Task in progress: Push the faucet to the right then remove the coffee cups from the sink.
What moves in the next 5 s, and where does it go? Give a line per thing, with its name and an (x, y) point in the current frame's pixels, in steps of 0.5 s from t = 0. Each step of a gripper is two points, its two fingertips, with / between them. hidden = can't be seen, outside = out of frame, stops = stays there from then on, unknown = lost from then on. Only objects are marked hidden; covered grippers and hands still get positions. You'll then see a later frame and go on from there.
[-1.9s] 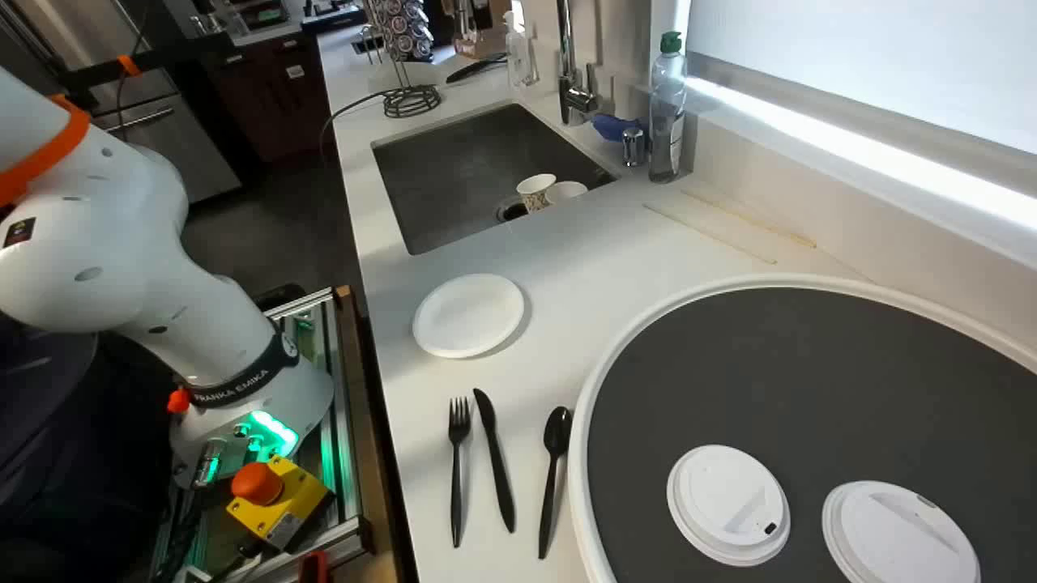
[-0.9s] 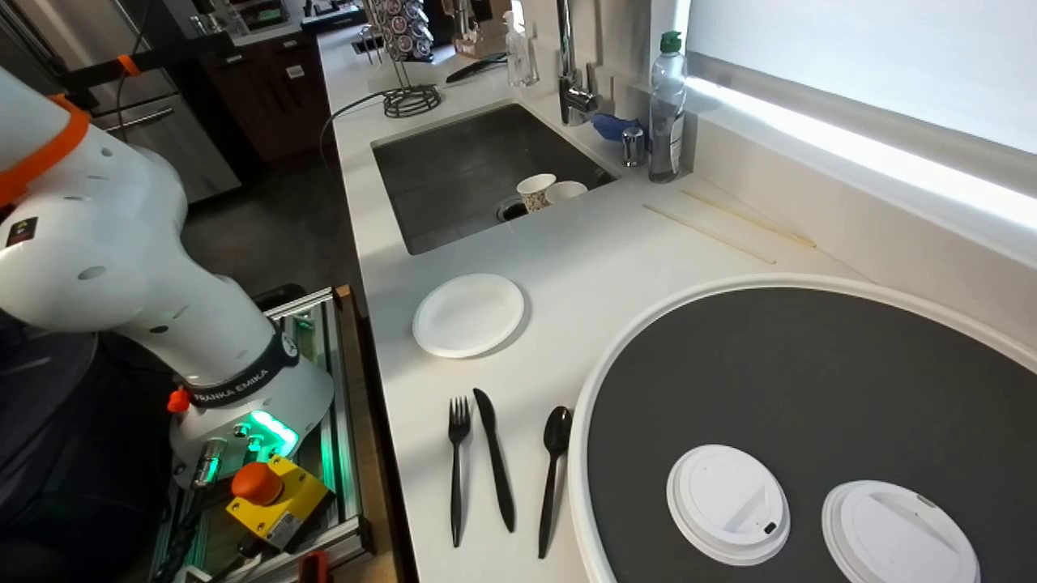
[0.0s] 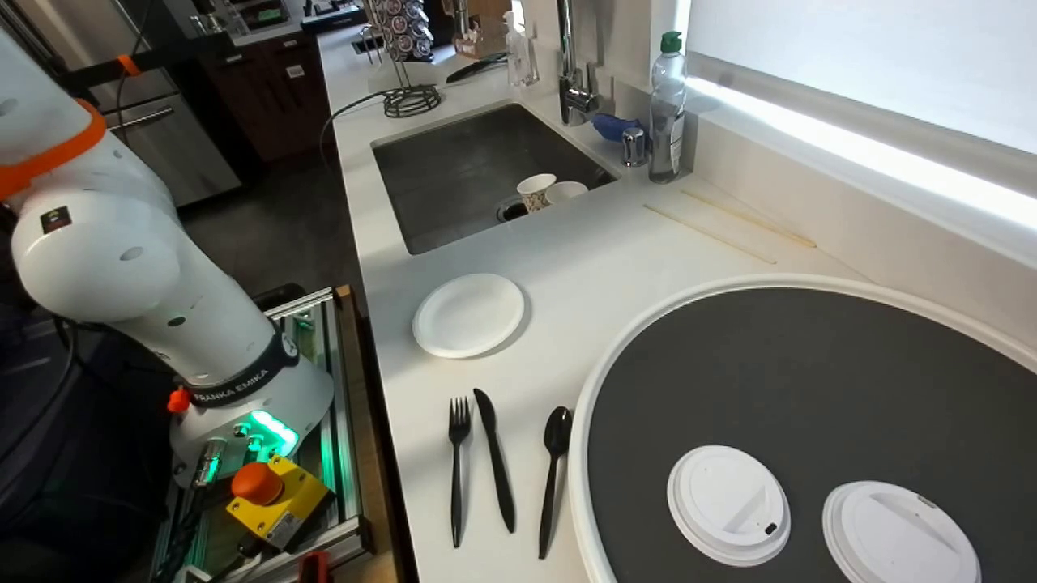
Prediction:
gripper: outside outside outside outside outside outside outside/(445, 0) outside/(458, 1) outside/(462, 2) stops

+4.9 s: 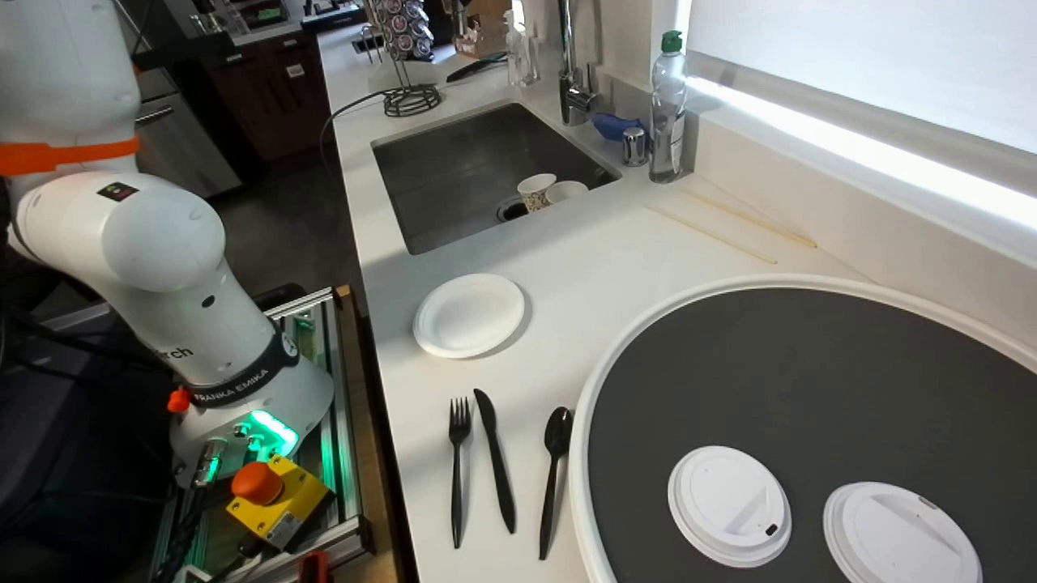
chrome faucet: (538, 52) (538, 52) (538, 52) (540, 52) (548, 53) (555, 55) (560, 55) stops
gripper: (470, 1)/(468, 4) (468, 1)/(467, 5) outside outside/(480, 3) (500, 8)/(503, 18) (523, 23)/(525, 35) (538, 17)/(539, 30) (547, 19)/(549, 33) (551, 14)/(552, 27) (516, 12)/(521, 23) (466, 25)/(470, 26)

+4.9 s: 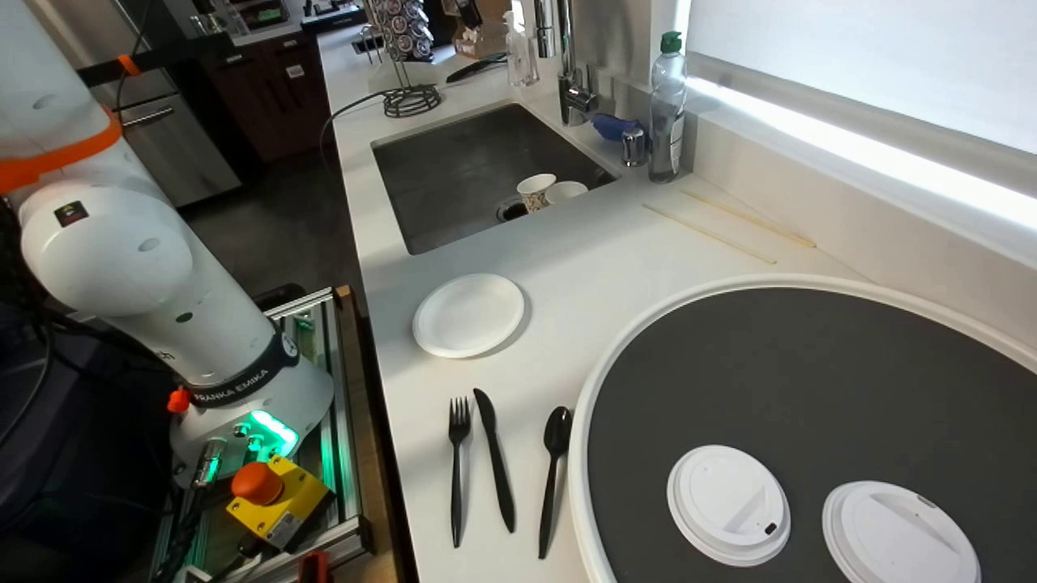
gripper: (473, 22)/(478, 25) (446, 49)/(443, 40) (446, 57)/(441, 47) (453, 70)/(442, 66) (469, 99)/(453, 98) (481, 126)/(465, 124) (481, 126)/(466, 124) (499, 141)/(482, 139) (517, 158)/(499, 156) (534, 175)/(515, 171) (543, 183)/(524, 178)

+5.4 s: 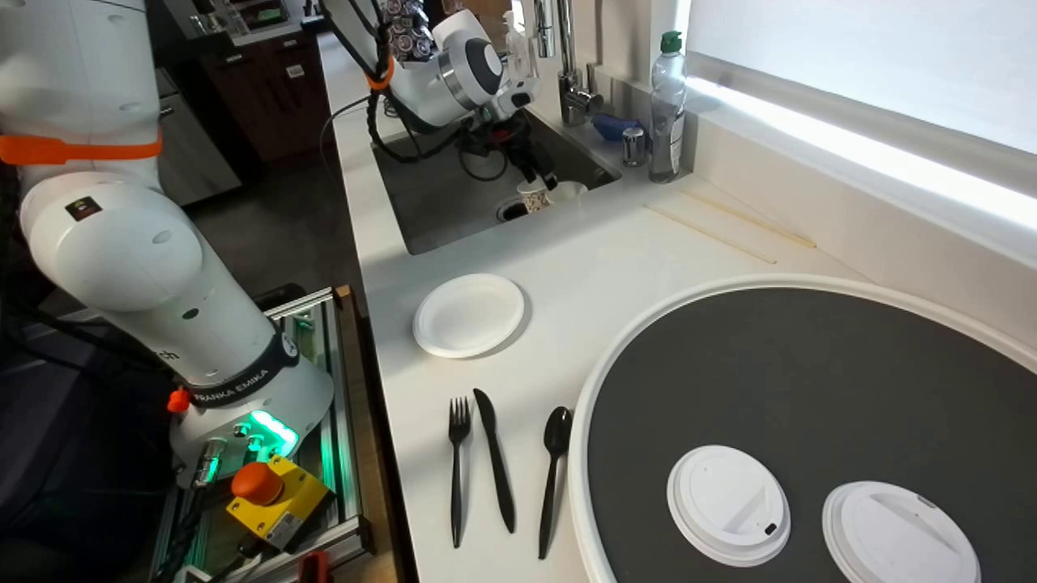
patterned paper coffee cup: (538, 196) (538, 196) (538, 196) (540, 196) (541, 196) (539, 193) (534, 185) (518, 160) (506, 137) (502, 119) (499, 107)
patterned paper coffee cup: (565, 204) (565, 204) (565, 204) (565, 204) (563, 204) (560, 201) (554, 191) (543, 164) (534, 138) (530, 118) (528, 105)
gripper: (553, 187)/(533, 181) (554, 187)/(535, 181) (561, 188)/(541, 182) (560, 192)/(546, 187) (554, 193)/(552, 192) (553, 190)/(552, 190) (546, 177)/(545, 177) (530, 147)/(528, 147) (518, 119)/(516, 119) (515, 101)/(514, 101) (513, 89)/(512, 89)

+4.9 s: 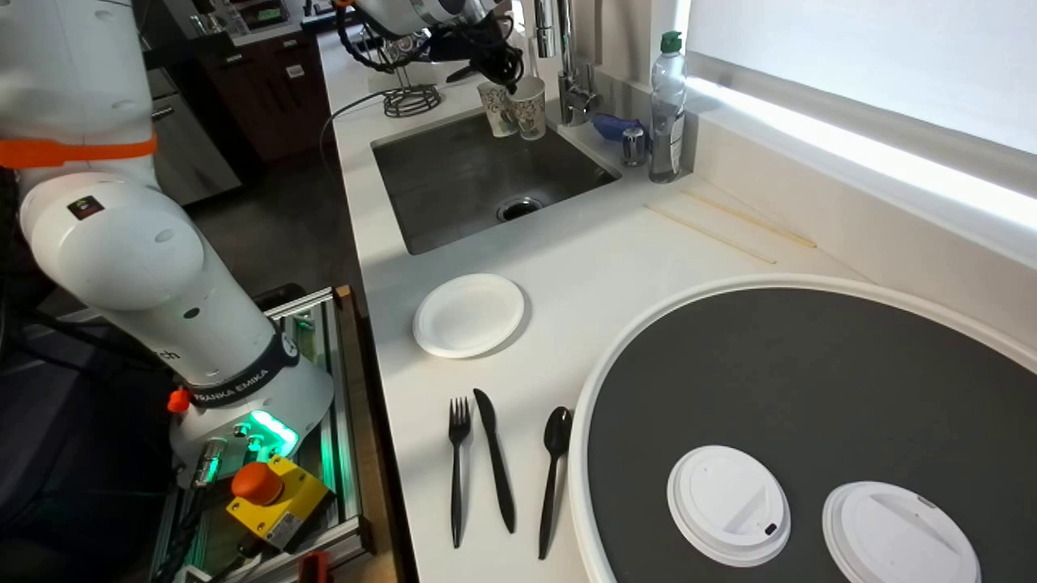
patterned paper coffee cup: (499, 108) (500, 101) (501, 97) (502, 88) (507, 82) (515, 82) (523, 83) (528, 81) stops
patterned paper coffee cup: (528, 107) (529, 100) (530, 97) (531, 90) (535, 85) (540, 85) (544, 86) stops
gripper: (513, 91)/(512, 91) (514, 81)/(513, 81) (515, 81)/(513, 81) (515, 68)/(513, 68) (521, 64)/(519, 64) (526, 65)/(525, 65) (536, 66)/(535, 66) (541, 65)/(540, 65) (543, 64)/(542, 64) (546, 64)/(545, 64) (553, 71)/(545, 69)

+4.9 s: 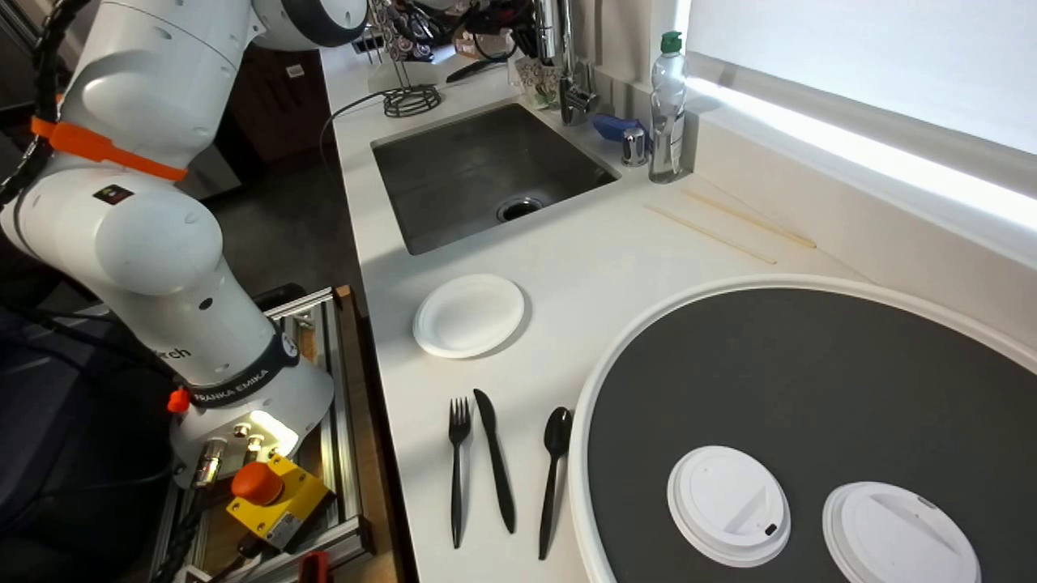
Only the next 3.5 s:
gripper: (552, 69)/(545, 68) (558, 70)/(541, 67) (559, 60)/(540, 57) (560, 52)/(541, 50) (562, 40)/(543, 37) (558, 34)/(538, 32) (545, 36)/(522, 33) (531, 49)/(507, 44)

